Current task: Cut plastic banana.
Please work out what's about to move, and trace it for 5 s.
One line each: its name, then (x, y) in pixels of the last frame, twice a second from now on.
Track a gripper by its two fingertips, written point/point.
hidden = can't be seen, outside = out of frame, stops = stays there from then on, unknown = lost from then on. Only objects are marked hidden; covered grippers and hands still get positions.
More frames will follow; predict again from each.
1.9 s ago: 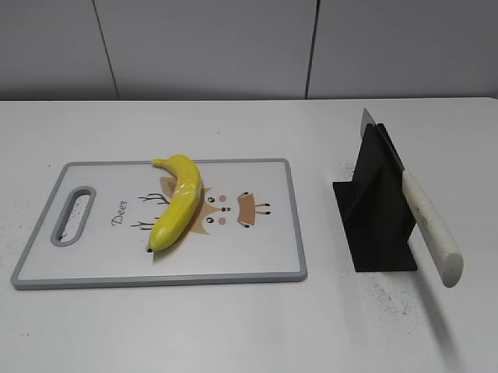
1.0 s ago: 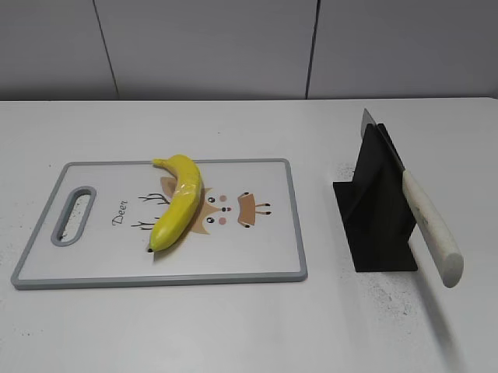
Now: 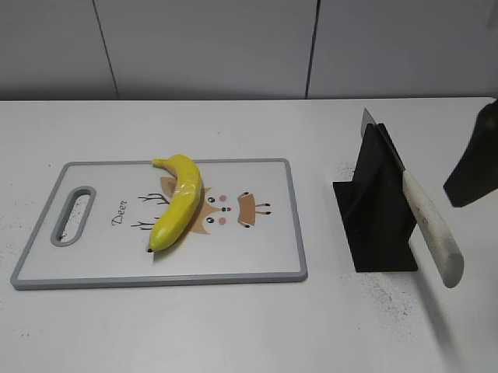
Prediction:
white-handled kitchen knife: (408, 189) (408, 189) (408, 189) (415, 167) (421, 129) (416, 54) (373, 14) (295, 56) (246, 80) (215, 94) (207, 117)
robot's left gripper: outside outside outside outside outside outside outside outside (89, 49)/(94, 88) (112, 96)/(114, 124) (118, 124)/(118, 124)
robot's right gripper: (449, 199)/outside (396, 226)/(448, 230) (405, 241)/(437, 243) (407, 241)/(423, 243) (434, 156)/(450, 158) (450, 55)/(466, 57) (417, 18)/(426, 11) (338, 57)/(342, 49) (267, 92)/(267, 83) (258, 90)/(259, 80) (259, 91)/(260, 81)

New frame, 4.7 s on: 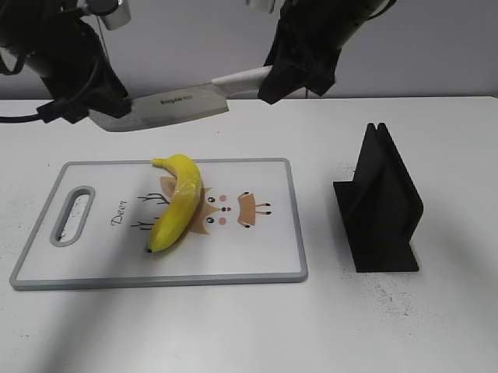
white-handled kitchen knife: (204, 99) (208, 127) (213, 155) (217, 172) (217, 151) (213, 112) (231, 95) (252, 82) (321, 59) (398, 34) (467, 51)
robot's left gripper: (115, 100)/(116, 116) (119, 127)/(119, 127) (128, 157)/(128, 157) (143, 180)/(143, 180) (138, 159)/(138, 159) (122, 115)/(122, 116) (121, 85)/(125, 119) (88, 31)/(115, 69) outside outside outside
robot's right gripper: (258, 90)/(258, 80) (259, 93)/(260, 83) (260, 141)/(261, 133) (271, 187)/(271, 179) (274, 161)/(275, 153) (280, 114)/(281, 106) (287, 113)/(287, 105) (301, 97)/(305, 89) (342, 20)/(354, 17) (419, 45)/(435, 44) (496, 101)/outside

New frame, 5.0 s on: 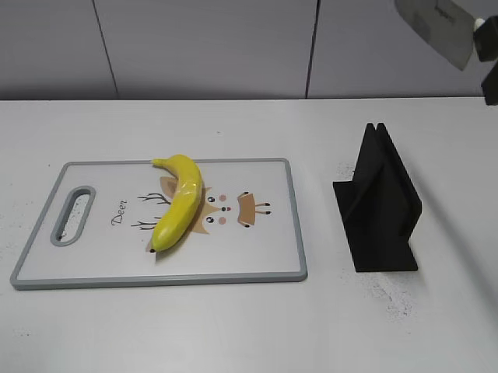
white-handled kitchen knife: (468, 47) (453, 99) (432, 110) (422, 126) (413, 142) (415, 128) (417, 127) (406, 160) (399, 171) stops
robot's right gripper: (496, 95)/outside (474, 155)/(491, 155) (449, 162)/(465, 161) (424, 192)/(440, 191) (412, 201)/(427, 201) (416, 178)/(432, 179) (419, 173)/(435, 175) (410, 200)/(425, 201) (387, 199)/(448, 201) (412, 151)/(477, 149) outside

